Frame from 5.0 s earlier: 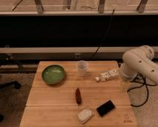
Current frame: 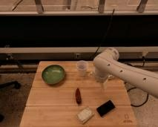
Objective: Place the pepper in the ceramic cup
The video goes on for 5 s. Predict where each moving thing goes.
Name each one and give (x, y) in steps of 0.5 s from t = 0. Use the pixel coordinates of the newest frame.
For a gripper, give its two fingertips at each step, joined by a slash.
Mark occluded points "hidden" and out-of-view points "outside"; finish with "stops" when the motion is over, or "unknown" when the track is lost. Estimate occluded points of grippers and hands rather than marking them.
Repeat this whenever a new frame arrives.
robot's right gripper: (104, 89)/(89, 77) (102, 89)/(87, 78) (101, 89)/(85, 79) (100, 89)/(84, 81) (100, 90)/(83, 83) (98, 90)/(81, 85) (98, 91)/(81, 87) (97, 93)/(80, 89) (96, 94)/(79, 90) (94, 95)/(78, 91) (93, 96)/(77, 93)

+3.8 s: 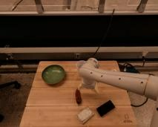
dark red pepper: (78, 96) (78, 96) (78, 96) (79, 95) (79, 93) (80, 91) (80, 89) (81, 87) (81, 84) (82, 82) (82, 80)
robot's right gripper: (96, 93)/(79, 90) (95, 94)/(79, 91) (94, 95)/(78, 91) (91, 99)/(74, 97) (87, 101)/(74, 100) (82, 101)/(78, 101) (80, 97)/(79, 97) (83, 92)/(82, 92) (84, 86)/(83, 86) (84, 84)/(83, 83) (85, 82)/(84, 82)

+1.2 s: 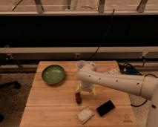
dark red pepper: (78, 96) (79, 94) (79, 92) (80, 90) (80, 88) (81, 86) (81, 84) (82, 82) (82, 80) (83, 77) (83, 75)
robot's right gripper: (93, 96)/(77, 93) (90, 100)/(73, 98) (85, 101)/(75, 101) (80, 99)/(79, 99) (81, 94)/(80, 94) (82, 91)/(81, 91) (85, 84)/(83, 84) (85, 82)/(84, 82) (84, 80)/(83, 80) (83, 79)/(82, 79) (83, 78)/(82, 78)

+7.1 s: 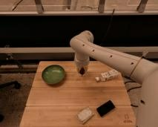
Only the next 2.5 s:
dark red pepper: (82, 70) (83, 67) (84, 66) (84, 64) (84, 64) (83, 63)
robot's right gripper: (82, 73)/(81, 73) (83, 71)/(82, 71) (84, 69)/(83, 69) (84, 67)/(83, 67) (84, 65)/(83, 65) (87, 66)/(78, 65)

